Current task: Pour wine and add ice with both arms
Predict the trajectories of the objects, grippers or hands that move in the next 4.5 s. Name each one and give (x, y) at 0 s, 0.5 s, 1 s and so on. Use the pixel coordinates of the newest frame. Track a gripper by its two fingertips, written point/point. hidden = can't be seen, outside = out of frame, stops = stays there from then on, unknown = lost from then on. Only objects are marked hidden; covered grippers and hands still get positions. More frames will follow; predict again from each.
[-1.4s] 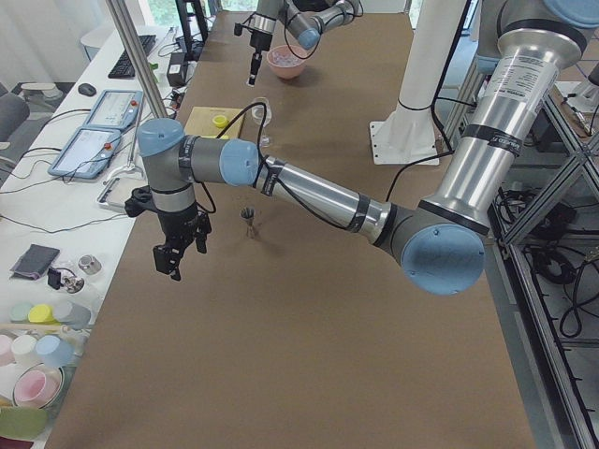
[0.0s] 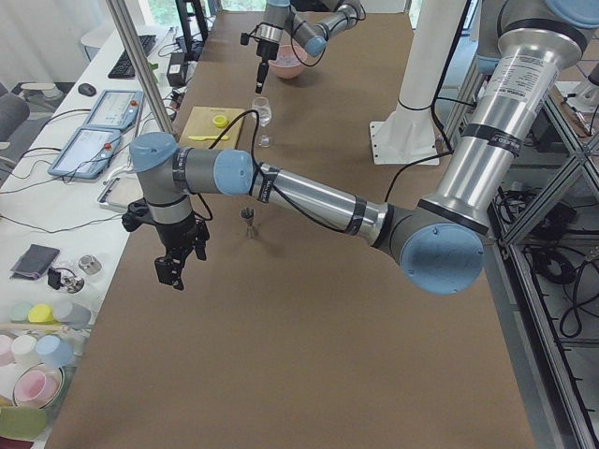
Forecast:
robot's left gripper: (181, 288)/(202, 261) (184, 283)/(203, 255) (183, 282)/(198, 253) (191, 304)/(206, 273) (203, 317)/(216, 285) (210, 326)/(222, 294) (230, 341)/(238, 307) stops
robot's right gripper: (260, 97)/(261, 94) (259, 83)/(261, 82) (247, 50)/(251, 49) (248, 31)/(251, 27) (261, 22)/(260, 13) (278, 17)/(277, 8) (285, 14)/(285, 6) (285, 11)/(286, 3) stops

